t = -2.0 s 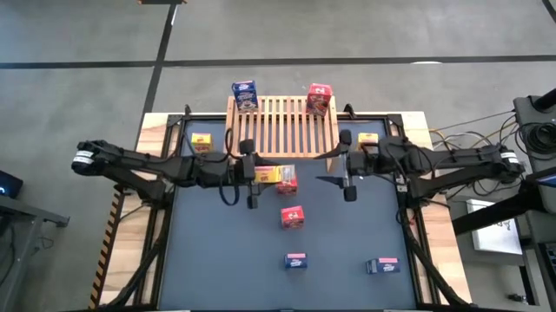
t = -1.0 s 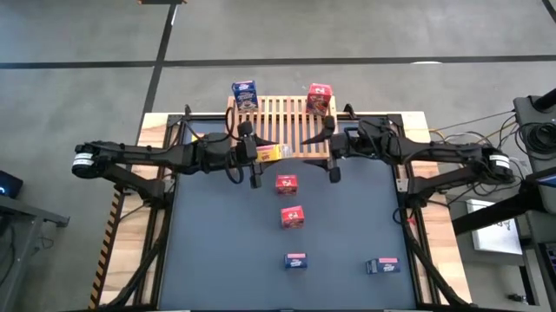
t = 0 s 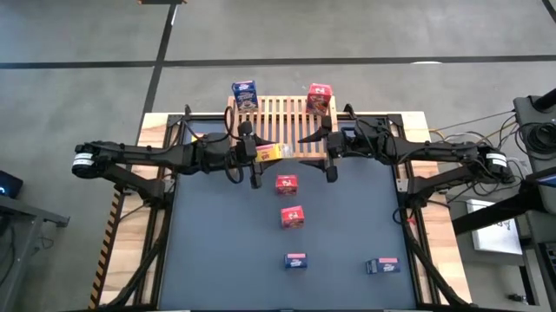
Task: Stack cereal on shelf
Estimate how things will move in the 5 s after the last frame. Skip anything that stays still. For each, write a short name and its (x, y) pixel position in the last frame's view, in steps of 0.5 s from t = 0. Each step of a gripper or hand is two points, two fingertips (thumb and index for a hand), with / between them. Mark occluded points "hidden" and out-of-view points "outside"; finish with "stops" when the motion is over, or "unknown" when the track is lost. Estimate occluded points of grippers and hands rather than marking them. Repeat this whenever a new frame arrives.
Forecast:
yellow cereal box: (274, 152) (274, 152) (274, 153) (272, 151) (270, 148) (268, 144) (268, 136) (270, 126) (270, 119) (273, 120) (277, 120)
robot's left gripper: (279, 145)/(282, 158) (279, 145)/(282, 158) (278, 147)/(281, 159) (278, 147)/(281, 159) (279, 146)/(281, 159) (275, 141)/(279, 160) (255, 128)/(262, 151) (242, 130)/(252, 150) (247, 132)/(257, 152) (259, 136)/(267, 156) (257, 136)/(266, 156)
robot's right gripper: (300, 160)/(298, 142) (289, 160)/(287, 140) (280, 165)/(276, 145) (281, 165)/(277, 147) (280, 159)/(277, 149) (279, 155)/(277, 144) (280, 133)/(280, 122) (285, 119)/(288, 109) (278, 124)/(280, 116) (278, 126)/(281, 118) (280, 129)/(282, 120)

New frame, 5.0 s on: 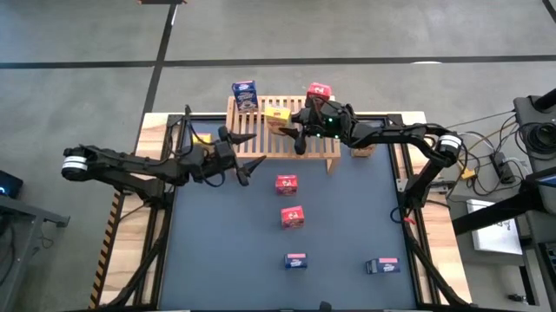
robot's right gripper: (280, 129)/(282, 120) (279, 132)/(283, 120) (281, 132)/(286, 118) (285, 129)/(290, 115) (286, 128)/(291, 114) (289, 127)/(294, 113) (286, 120)/(290, 106) (281, 116)/(285, 100) (279, 120)/(285, 100) (275, 122)/(281, 103) (275, 123)/(278, 108)

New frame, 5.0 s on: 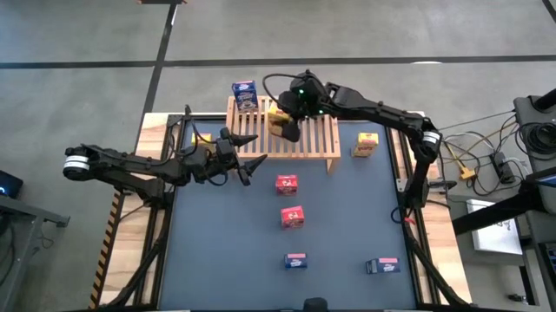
yellow cereal box: (280, 120) (281, 117) (283, 109) (283, 103) (283, 101) stops
hand on the right: outside outside (328, 309)/(329, 300) (328, 307)/(328, 295) (328, 302)/(327, 287) (328, 300)/(325, 282) (326, 300)/(324, 282) (325, 302)/(321, 283) (326, 302)/(322, 282) (337, 305)/(332, 288) (350, 310)/(349, 303)
robot's right gripper: (275, 123)/(278, 108) (278, 119)/(279, 110) (278, 110)/(278, 101) (283, 96)/(283, 87) (279, 100)/(279, 91) (281, 98)/(281, 89) (280, 98)/(281, 89) (278, 101)/(279, 92) (276, 102)/(277, 87) (279, 97)/(280, 81) (285, 96)/(286, 79)

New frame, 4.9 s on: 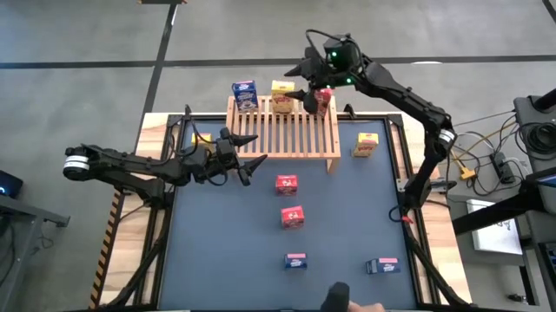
robot's left gripper: (259, 137)/(267, 155) (259, 137)/(267, 155) (259, 137)/(267, 155) (260, 139)/(267, 156) (259, 137)/(267, 154) (243, 126)/(255, 141) (208, 118)/(224, 130) (191, 121)/(209, 127) (188, 123)/(205, 131) (198, 127)/(207, 142) (188, 127)/(198, 141)
robot's right gripper: (285, 94)/(286, 76) (289, 99)/(290, 82) (305, 121)/(304, 104) (323, 143)/(322, 126) (326, 147)/(325, 130) (325, 145)/(324, 129) (320, 137)/(322, 122) stops

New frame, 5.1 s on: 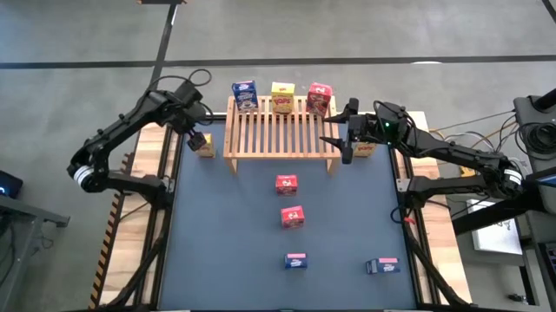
yellow cereal box: (203, 145) (203, 145) (203, 145) (203, 145) (203, 145) (203, 145) (202, 144) (200, 138) (197, 129) (215, 125) (248, 136)
robot's left gripper: (188, 128)/(198, 142) (195, 118)/(205, 132) (198, 122)/(205, 138) (199, 128)/(204, 145) (199, 131)/(202, 148) (201, 135)/(203, 148) (200, 137)/(202, 146) (198, 134)/(199, 140) (192, 125)/(194, 132) (209, 121)/(211, 129) (240, 131)/(240, 139)
robot's right gripper: (319, 136)/(322, 121) (319, 136)/(321, 121) (319, 136)/(321, 121) (319, 136)/(321, 121) (319, 135)/(321, 121) (319, 135)/(321, 120) (319, 135)/(321, 120) (319, 135)/(321, 120) (318, 133)/(321, 118) (311, 138)/(311, 121) (285, 145)/(282, 124)

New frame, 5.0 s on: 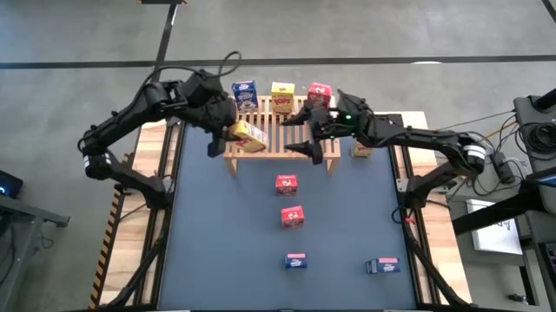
yellow cereal box: (248, 136) (253, 143) (255, 148) (255, 147) (257, 144) (274, 132) (280, 124) (282, 116) stops
robot's left gripper: (240, 131)/(240, 139) (249, 139)/(248, 147) (250, 143)/(250, 151) (250, 143)/(250, 151) (245, 131)/(244, 147) (227, 116)/(228, 135) (233, 123)/(234, 141) (237, 133)/(239, 150) (238, 134)/(239, 151) (241, 135)/(242, 151) (245, 136)/(245, 152)
robot's right gripper: (285, 145)/(282, 124) (261, 153)/(260, 132) (256, 152)/(256, 134) (258, 150)/(257, 140) (261, 148)/(260, 139) (279, 135)/(279, 125) (290, 122)/(291, 113) (285, 119)/(286, 111) (282, 121)/(283, 114) stops

